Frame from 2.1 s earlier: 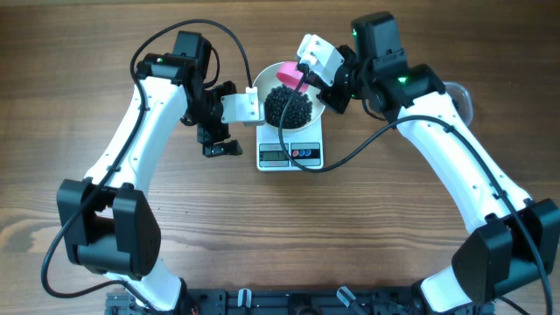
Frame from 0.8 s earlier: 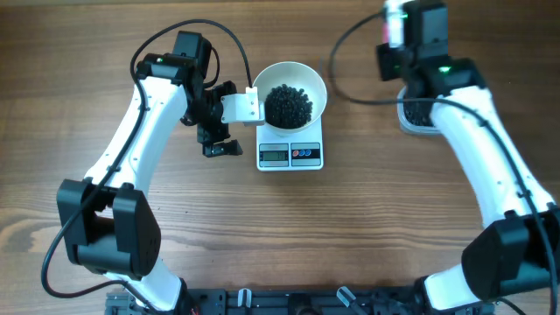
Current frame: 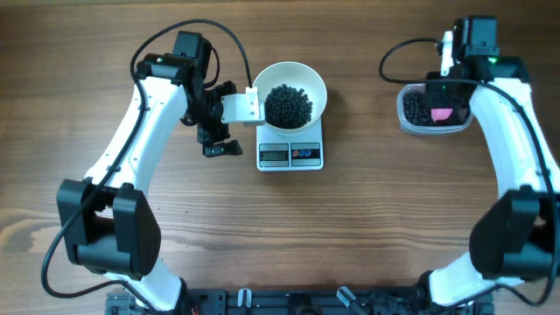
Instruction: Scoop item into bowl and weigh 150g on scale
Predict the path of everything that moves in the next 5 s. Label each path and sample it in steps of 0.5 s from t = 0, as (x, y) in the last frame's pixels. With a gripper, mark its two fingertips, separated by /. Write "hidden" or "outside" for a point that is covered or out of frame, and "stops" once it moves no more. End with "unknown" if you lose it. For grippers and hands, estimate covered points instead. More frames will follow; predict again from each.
pink scoop with blue handle: (442, 108) (434, 108) (435, 104) (441, 108) (445, 106) (436, 96) (414, 85) (367, 76) (324, 78) (309, 76) (301, 73)
robot's right gripper: (442, 96)/(443, 96) (426, 95)/(427, 95) (441, 93)/(442, 93) (457, 102)/(457, 102) (464, 101)/(465, 102) (460, 94)/(460, 94) (455, 82)/(455, 82) (391, 72)/(391, 72) (351, 73)/(352, 73) (321, 74)/(322, 73) (309, 71)/(310, 70)

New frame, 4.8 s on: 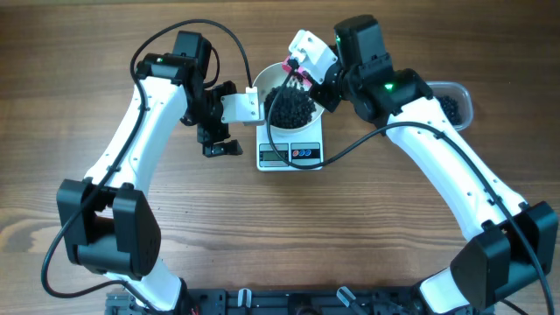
pink scoop with blue handle: (300, 73) (301, 73) (301, 71) (324, 50) (387, 25) (397, 16) (400, 14) (394, 22) (388, 32) (411, 53) (439, 79)
robot's right gripper: (308, 72)/(308, 71) (309, 71)/(310, 70) (305, 75)/(306, 75) (349, 36)/(350, 35) (399, 26)/(399, 26) (407, 16)/(408, 15) (408, 15)/(409, 15) (409, 10)/(410, 10) (402, 33)/(403, 33) (392, 47)/(393, 47) (463, 99)/(464, 99)

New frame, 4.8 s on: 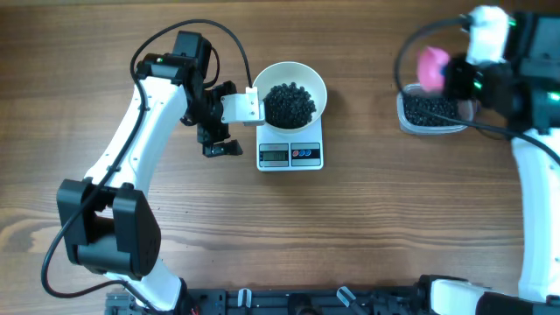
pink scoop with blue handle: (437, 70) (442, 93) (441, 106) (436, 105) (453, 101) (449, 81) (375, 75) (306, 74) (299, 59) (301, 48) (357, 33)
robot's right gripper: (453, 73)/(454, 73) (458, 97)/(458, 97) (430, 95)/(431, 95) (451, 97)/(451, 98) (475, 96)/(476, 96) (471, 79)/(471, 79) (382, 54)/(382, 54) (321, 69)/(322, 69) (307, 59)/(308, 59) (313, 50)/(313, 49) (358, 33)/(359, 33)

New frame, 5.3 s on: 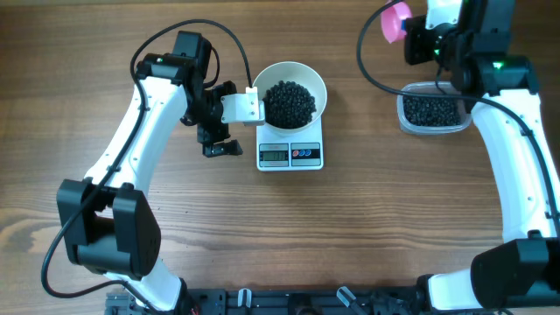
pink scoop with blue handle: (399, 23) (403, 22) (403, 17) (404, 11) (406, 34) (418, 72) (442, 86) (445, 96) (444, 102) (436, 101) (435, 102)
robot's right gripper: (407, 23)/(408, 23) (410, 23)/(411, 23) (410, 18)/(411, 17) (418, 9)/(419, 9) (416, 33)/(416, 34) (427, 64)/(428, 65) (457, 96)/(457, 96) (460, 88)/(461, 89) (453, 92)/(454, 92) (441, 88)/(441, 88) (452, 92)/(453, 92)

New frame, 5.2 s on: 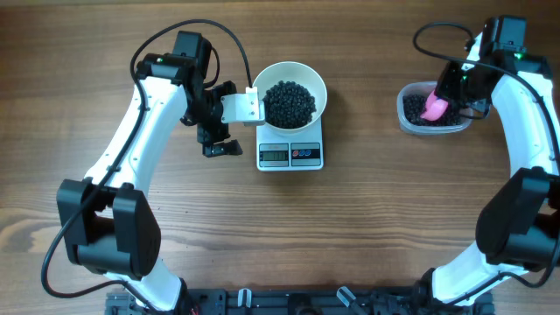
pink scoop with blue handle: (437, 103) (433, 102) (437, 103) (447, 104) (444, 97) (435, 71) (375, 45) (316, 46) (299, 53) stops
robot's right gripper: (441, 92)/(442, 93) (436, 92)/(437, 93) (451, 100)/(452, 101) (465, 95)/(466, 96) (463, 93)/(463, 93) (460, 74)/(461, 74) (393, 33)/(394, 33) (326, 46)/(327, 46) (319, 50)/(319, 49) stops

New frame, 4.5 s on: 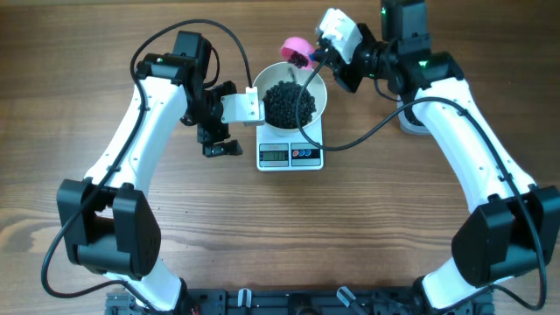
pink scoop with blue handle: (302, 53) (302, 53) (303, 53) (303, 55) (339, 32) (387, 67) (420, 80) (446, 103) (454, 107) (441, 103) (432, 101)
robot's right gripper: (316, 55)/(316, 55) (317, 52)/(317, 52) (316, 54)/(317, 53) (316, 54)/(317, 53) (359, 29)/(360, 29) (425, 84)/(426, 84) (438, 74)/(438, 74) (461, 99)/(462, 100) (468, 97)/(469, 98) (448, 92)/(449, 92) (442, 90)/(443, 90)

